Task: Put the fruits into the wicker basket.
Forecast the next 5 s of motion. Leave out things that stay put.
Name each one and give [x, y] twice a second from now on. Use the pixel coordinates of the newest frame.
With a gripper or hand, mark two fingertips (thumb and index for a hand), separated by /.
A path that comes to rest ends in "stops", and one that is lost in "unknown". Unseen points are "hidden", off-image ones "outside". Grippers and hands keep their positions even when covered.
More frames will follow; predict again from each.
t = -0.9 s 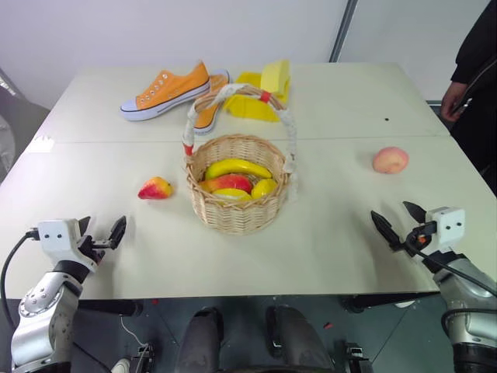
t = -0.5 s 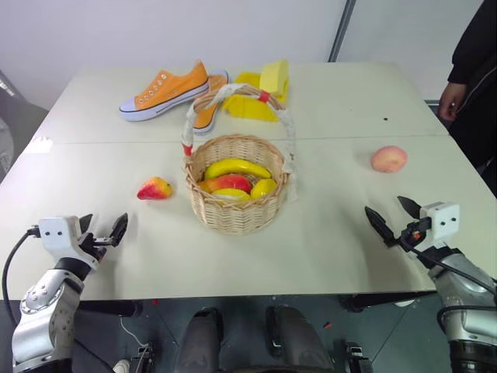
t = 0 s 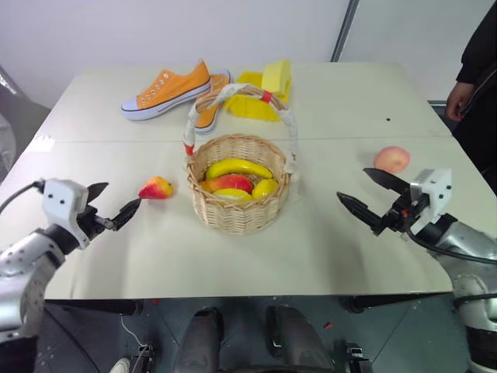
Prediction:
red-yellow pear: [155, 189] [155, 189] [141, 188] [189, 170] [232, 168] [241, 167] [250, 167] [252, 167] [252, 167] [252, 167] [259, 166]
pink peach: [390, 159] [390, 159] [390, 159] [390, 159] [390, 158] [391, 154] [391, 151] [312, 169] [253, 177] [244, 183] [253, 180]
left gripper: [109, 183]/[141, 198] [144, 169]/[165, 193] [132, 176]/[154, 193] [182, 158]/[204, 177] [230, 152]/[251, 178] [237, 159]/[258, 189] [244, 166]/[265, 201] [193, 168]/[216, 197] [184, 167]/[207, 195] [191, 166]/[213, 196] [195, 163]/[218, 193]
right gripper: [336, 192]/[363, 169] [291, 227]/[304, 182] [283, 235]/[295, 187] [282, 227]/[294, 179] [298, 204]/[314, 164] [334, 180]/[353, 154] [369, 156]/[393, 143] [299, 185]/[320, 162] [236, 182]/[258, 153] [262, 168]/[286, 145] [283, 148]/[294, 141]
human hand: [459, 117]/[455, 120] [471, 124]/[464, 126] [482, 132]/[475, 133] [490, 137]/[483, 138] [494, 140]/[488, 141] outside outside outside outside outside outside

